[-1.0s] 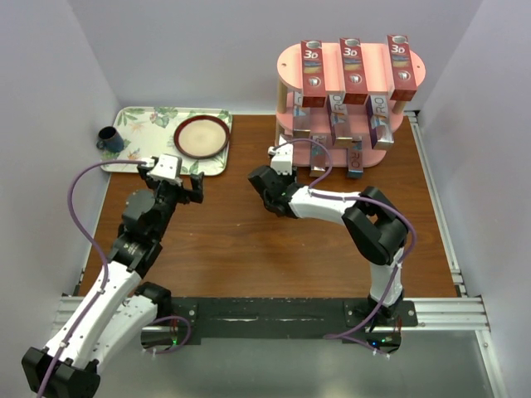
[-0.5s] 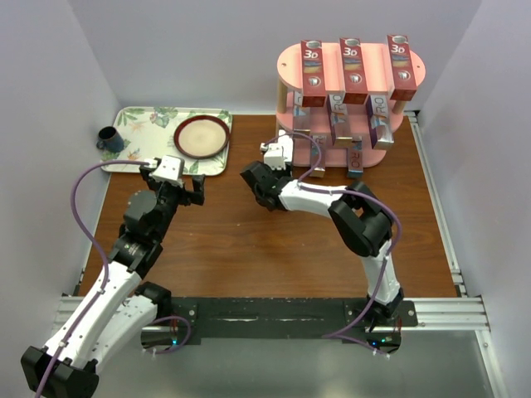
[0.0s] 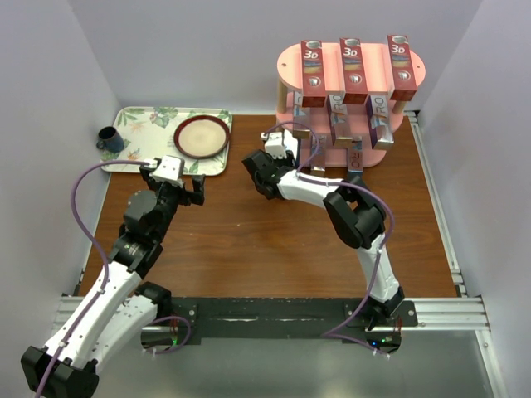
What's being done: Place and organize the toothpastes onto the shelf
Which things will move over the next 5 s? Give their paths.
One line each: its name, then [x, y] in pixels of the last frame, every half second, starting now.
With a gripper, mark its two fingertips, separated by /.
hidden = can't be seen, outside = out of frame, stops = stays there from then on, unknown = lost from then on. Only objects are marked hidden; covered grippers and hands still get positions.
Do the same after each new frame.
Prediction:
robot's left gripper: [171, 166]/[203, 174] [171, 166]/[203, 174] [171, 166]/[204, 175] [171, 166]/[204, 175] [171, 166]/[204, 175] [172, 166]/[204, 175] [170, 167]/[203, 176] [161, 177]/[195, 184] [128, 192]/[165, 197] [100, 206]/[140, 206] [100, 205]/[139, 203]
robot's right gripper: [286, 167]/[298, 167] [283, 160]/[298, 159] [282, 159]/[295, 157] [281, 160]/[298, 157] [284, 166]/[301, 163] [281, 166]/[304, 161] [264, 183]/[291, 173] [298, 196]/[328, 188] [366, 189]/[401, 195] [404, 202]/[440, 213] [407, 206]/[442, 218]

